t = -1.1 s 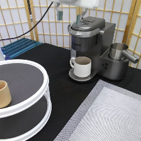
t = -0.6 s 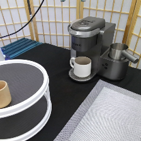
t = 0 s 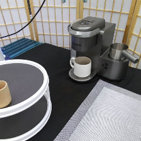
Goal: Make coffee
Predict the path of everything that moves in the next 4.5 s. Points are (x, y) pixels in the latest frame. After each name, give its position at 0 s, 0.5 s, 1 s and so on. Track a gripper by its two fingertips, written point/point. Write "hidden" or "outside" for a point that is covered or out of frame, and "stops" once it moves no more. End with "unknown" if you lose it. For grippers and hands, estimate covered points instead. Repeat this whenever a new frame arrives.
robot gripper: (64, 2)/(85, 2) (66, 1)/(82, 0) (67, 4)/(80, 2) (69, 13)/(81, 9) (70, 20)/(83, 15) (71, 26)/(83, 21) (71, 29)/(83, 24) (70, 22)/(82, 18) (62, 18)/(76, 14) (56, 35)/(70, 29)

